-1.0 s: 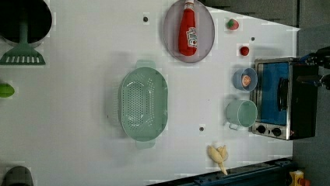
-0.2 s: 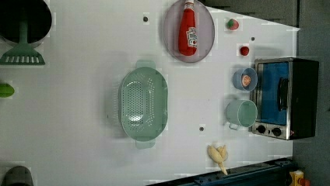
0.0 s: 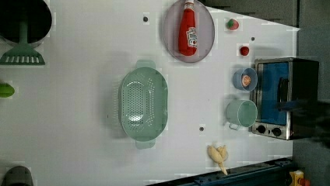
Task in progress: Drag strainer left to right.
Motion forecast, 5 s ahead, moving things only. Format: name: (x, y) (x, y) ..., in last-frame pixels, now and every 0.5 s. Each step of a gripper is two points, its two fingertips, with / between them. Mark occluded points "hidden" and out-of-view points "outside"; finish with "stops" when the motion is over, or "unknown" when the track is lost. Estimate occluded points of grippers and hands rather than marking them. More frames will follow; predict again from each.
green oval strainer: (144, 104) (144, 104) (144, 104) (144, 104) (144, 104) (147, 104) (154, 103) (175, 96) (199, 95) (210, 96) (216, 97)
black two-finger gripper: (276, 106)/(295, 132) (158, 119)/(179, 141) (140, 113)/(150, 142) (140, 107)/(148, 134) (141, 100)/(146, 126) (146, 98)/(149, 122) (157, 95)/(159, 118) (180, 88)/(181, 111) (201, 88)/(203, 110) (211, 89)/(212, 110) (216, 91)/(218, 111)

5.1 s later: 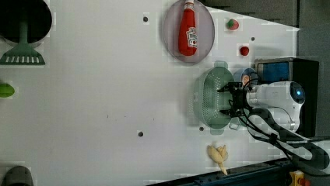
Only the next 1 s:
black two-finger gripper: (217, 91)/(220, 111) (221, 88)/(225, 109) (260, 82)/(266, 107)

